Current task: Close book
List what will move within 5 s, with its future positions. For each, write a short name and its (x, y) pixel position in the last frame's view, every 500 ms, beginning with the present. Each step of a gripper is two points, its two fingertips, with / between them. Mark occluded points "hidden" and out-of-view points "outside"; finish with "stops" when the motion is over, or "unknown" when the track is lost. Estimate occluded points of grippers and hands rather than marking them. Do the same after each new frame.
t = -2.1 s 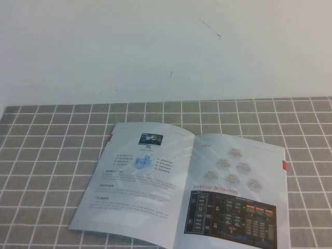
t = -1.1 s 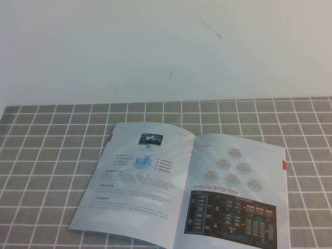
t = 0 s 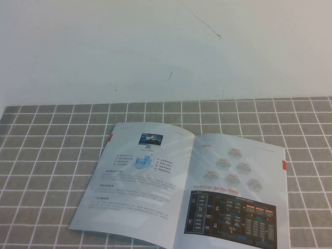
left gripper: outside outside outside outside outside outside outside outside (66, 147)/(67, 156) (89, 152)/(89, 158) (96, 158)/(96, 163)

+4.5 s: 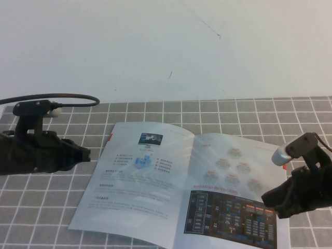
white brochure book: (183, 188) (183, 188) (183, 188) (195, 187) (220, 189) (232, 191) (232, 193) (232, 195) stops
left gripper: (89, 152)/(89, 158) (96, 158)/(96, 163) (103, 164)/(102, 169) (120, 167)/(119, 172) (164, 171)/(163, 176) outside outside outside outside outside outside
right gripper: (262, 197)/(265, 203) (263, 201)/(265, 207) (264, 206)/(266, 211) (262, 205)/(264, 210) (261, 204)/(264, 210) outside outside outside outside outside outside

